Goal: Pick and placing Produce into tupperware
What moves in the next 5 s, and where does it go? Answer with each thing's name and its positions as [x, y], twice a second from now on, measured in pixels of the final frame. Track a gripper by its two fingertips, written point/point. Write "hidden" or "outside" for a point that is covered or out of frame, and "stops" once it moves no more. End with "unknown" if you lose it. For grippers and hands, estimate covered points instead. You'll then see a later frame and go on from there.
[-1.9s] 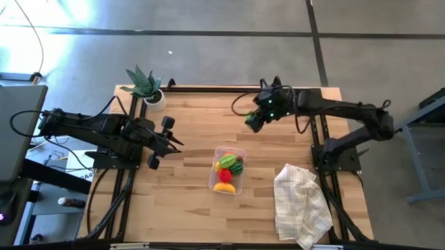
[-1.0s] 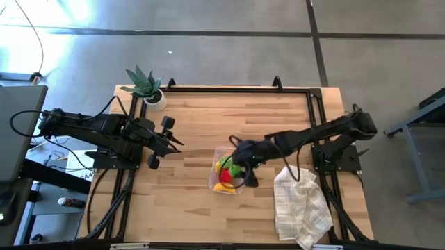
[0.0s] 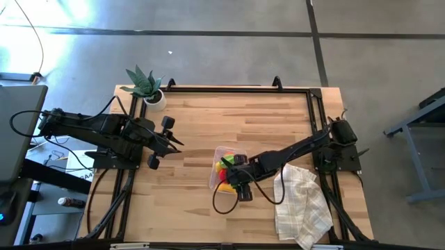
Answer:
robot's right gripper: [233, 186]/[233, 176] [232, 188]/[231, 178] [232, 189]/[231, 179] [231, 189]/[230, 178] [231, 190]/[230, 178] [232, 188]/[231, 175] [241, 171]/[241, 159] [267, 149]/[267, 141] [285, 141]/[285, 141] [298, 122]/[298, 121] [306, 125]/[306, 125]

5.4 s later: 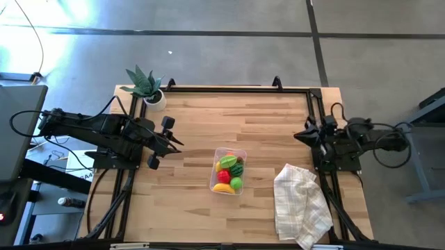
robot's left gripper: [184, 146]/[182, 151] [184, 146]/[182, 151] [184, 146]/[182, 151] [184, 146]/[182, 151] [184, 146]/[182, 151] [184, 146]/[182, 151] [185, 146]/[183, 151] [191, 139]/[189, 145] [167, 131]/[165, 138] [123, 116]/[122, 123] [129, 122]/[129, 130]
robot's right gripper: [294, 135]/[294, 135] [286, 143]/[286, 142] [287, 146]/[287, 146] [284, 148]/[284, 148] [277, 154]/[277, 154] stops

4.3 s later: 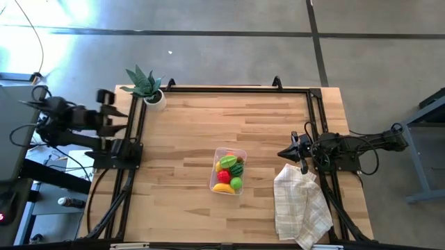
robot's left gripper: [135, 119]/[135, 127] [126, 118]/[127, 125] [150, 135]/[149, 142] [166, 145]/[165, 151] [173, 151]/[172, 157] stops

